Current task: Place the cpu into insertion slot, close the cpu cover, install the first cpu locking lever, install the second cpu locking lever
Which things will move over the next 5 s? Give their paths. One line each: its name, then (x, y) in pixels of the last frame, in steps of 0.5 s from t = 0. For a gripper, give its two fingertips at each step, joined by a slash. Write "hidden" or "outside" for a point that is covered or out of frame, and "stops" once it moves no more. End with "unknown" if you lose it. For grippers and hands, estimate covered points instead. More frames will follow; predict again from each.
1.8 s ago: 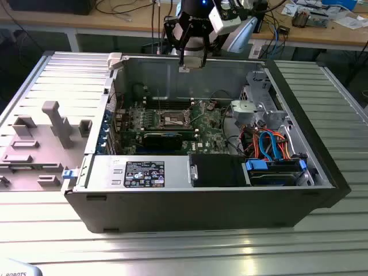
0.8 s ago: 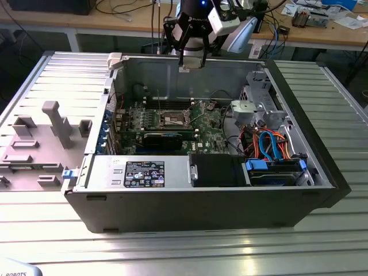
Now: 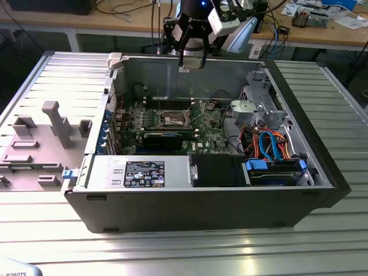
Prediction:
square silver CPU chip: (192, 63) (192, 64) (192, 64) (192, 64) (192, 65) (192, 66) (191, 67) (191, 68) stops
gripper: (200, 67)/(182, 66) (200, 68)/(182, 67) (200, 68)/(182, 67) (200, 69)/(182, 68) (200, 69)/(182, 68) (200, 70)/(182, 69) (200, 71)/(182, 70) (199, 73)/(182, 72) stops

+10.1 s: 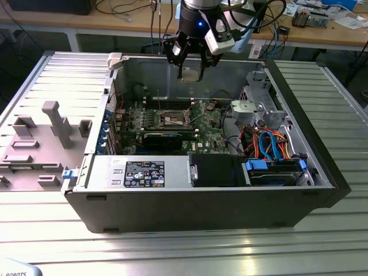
square silver CPU chip: (190, 76) (190, 76) (190, 77) (190, 78) (190, 78) (190, 79) (190, 81) (190, 85) stops
gripper: (198, 79)/(181, 78) (198, 80)/(181, 79) (198, 80)/(181, 80) (198, 82)/(181, 81) (198, 82)/(181, 81) (198, 82)/(181, 81) (198, 83)/(181, 82) (199, 87)/(181, 87) stops

